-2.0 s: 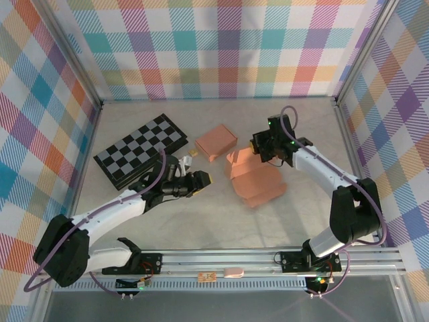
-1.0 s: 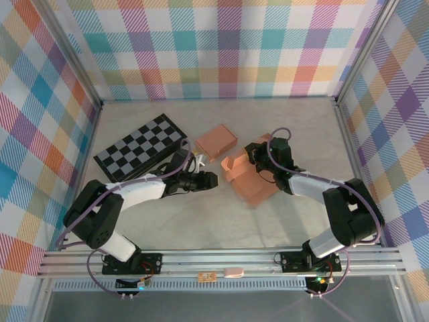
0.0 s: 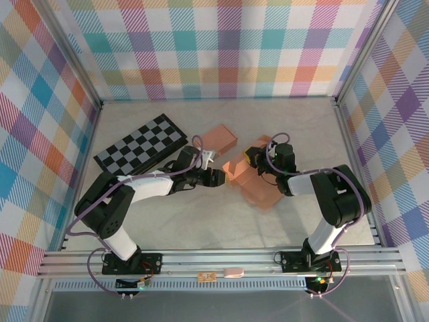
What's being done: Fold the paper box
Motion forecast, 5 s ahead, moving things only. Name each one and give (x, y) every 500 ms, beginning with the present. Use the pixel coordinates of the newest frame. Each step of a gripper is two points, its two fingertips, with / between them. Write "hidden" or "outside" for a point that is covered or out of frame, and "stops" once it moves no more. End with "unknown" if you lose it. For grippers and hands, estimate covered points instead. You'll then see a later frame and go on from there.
unfolded pink paper box: (255, 173) (256, 172) (256, 170) (254, 167) (253, 166) (251, 164) (250, 163) stops
robot's left gripper: (218, 177)/(226, 178) (224, 176)/(231, 179) (228, 172)/(234, 174) (227, 171)/(233, 174) (224, 171)/(230, 173) (223, 166)/(229, 167) (224, 162)/(230, 163) (224, 160)/(229, 160) (229, 156)/(230, 156) (227, 155)/(232, 155) (230, 154)/(234, 154)
robot's right gripper: (244, 151)/(244, 152) (244, 150)/(244, 150) (246, 147)/(246, 147) (244, 145)/(244, 145) (241, 147)/(241, 147) (239, 144)/(239, 145) (239, 142)/(239, 143) (239, 142)/(239, 142) (242, 139)/(242, 139) (242, 139)/(242, 139) (246, 139)/(246, 140)

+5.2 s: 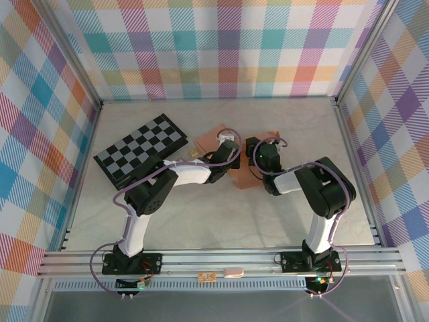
unfolded pink paper box: (253, 160) (245, 165) (241, 169) (236, 175) (233, 179) (233, 180) (233, 179) (233, 177) (233, 177) (232, 176) (232, 172)
robot's left gripper: (232, 153)/(232, 153) (225, 155)/(225, 155) (217, 161)/(217, 161) (209, 167)/(210, 167) (208, 170)/(208, 170) (208, 169)/(208, 169) (208, 169)/(208, 169) (208, 167)/(208, 167) stops
robot's right gripper: (246, 139)/(246, 139) (250, 132)/(251, 145) (262, 116)/(271, 129) (256, 139)/(267, 148) (244, 141)/(255, 148) (241, 145)/(250, 151) (242, 146)/(245, 149) (254, 151)/(262, 158) (251, 166)/(258, 171) (249, 162)/(254, 165) (240, 162)/(244, 165)

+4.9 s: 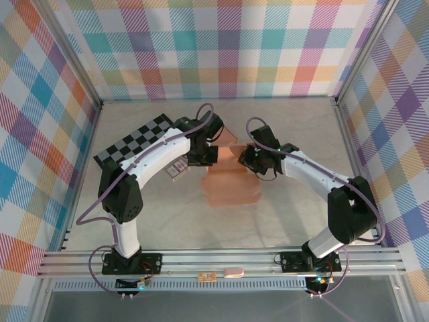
unfolded pink paper box: (231, 175) (233, 159) (234, 143) (235, 134) (235, 136) (234, 138) (234, 139) (235, 141) (237, 141) (239, 142) (241, 143)
robot's left gripper: (208, 165)/(208, 165) (206, 153)/(206, 153) (214, 132)/(214, 132) (220, 133)/(220, 133) (220, 134)/(220, 133) (221, 135)/(221, 135) (220, 138)/(220, 138) (218, 140)/(218, 140) stops
robot's right gripper: (241, 161)/(245, 164) (237, 138)/(245, 142) (278, 109)/(280, 115) (267, 108)/(268, 112) (260, 109)/(263, 112) (251, 116)/(256, 117) (249, 121)/(256, 120) (253, 121)/(253, 121) (252, 119)/(255, 118) (252, 118)/(256, 117) (258, 117)/(258, 117)

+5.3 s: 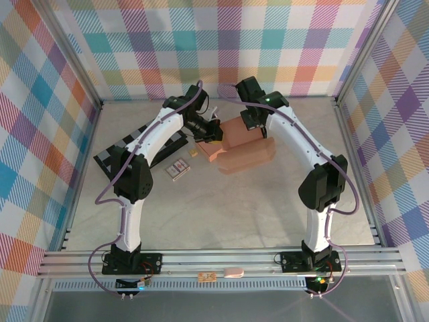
robot's right gripper: (259, 117)/(260, 117) (261, 117)/(261, 117) (261, 116)/(265, 114) (264, 116)/(265, 116) (260, 128)/(270, 125) (266, 130)/(267, 130) (266, 127)/(270, 126) (266, 128)/(272, 126) (264, 130)/(269, 128) (264, 129)/(266, 129) (264, 133)/(265, 132)

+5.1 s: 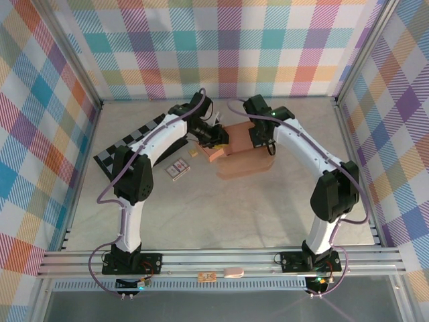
unfolded pink paper box: (243, 150) (243, 170) (241, 183) (238, 186) stops
robot's left gripper: (225, 146)/(228, 145) (227, 170)/(230, 169) (225, 179)/(229, 179) (226, 179)/(227, 179) (220, 182)/(225, 182) (221, 182)/(226, 182) (221, 179)/(231, 178) (219, 174)/(227, 172) (223, 172)/(224, 172) (216, 174)/(225, 173) (221, 168)/(229, 167)
robot's right gripper: (264, 139)/(265, 138) (263, 163)/(264, 163) (263, 173)/(264, 173) stops

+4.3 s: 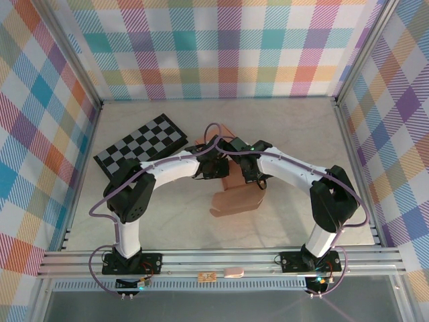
unfolded pink paper box: (239, 187) (240, 187) (240, 186) (238, 185) (237, 182) (237, 179) (244, 174) (256, 169) stops
robot's left gripper: (222, 173)/(223, 173) (221, 169)/(231, 167) (220, 169)/(227, 168) (221, 170)/(222, 170) (214, 172)/(223, 171) (213, 162)/(227, 159) (187, 121)/(208, 116) (184, 133)/(202, 128) (208, 164)/(220, 163) (223, 168)/(236, 169) (226, 159)/(238, 162)
robot's right gripper: (261, 174)/(262, 173) (262, 174)/(263, 174) (261, 174)/(263, 174) (260, 175)/(261, 175) (259, 175)/(260, 175) (259, 175)/(260, 175) (270, 182)/(271, 183) (260, 191)/(260, 192) (255, 187)/(255, 190) (258, 178)/(258, 189) (268, 150)/(272, 163)

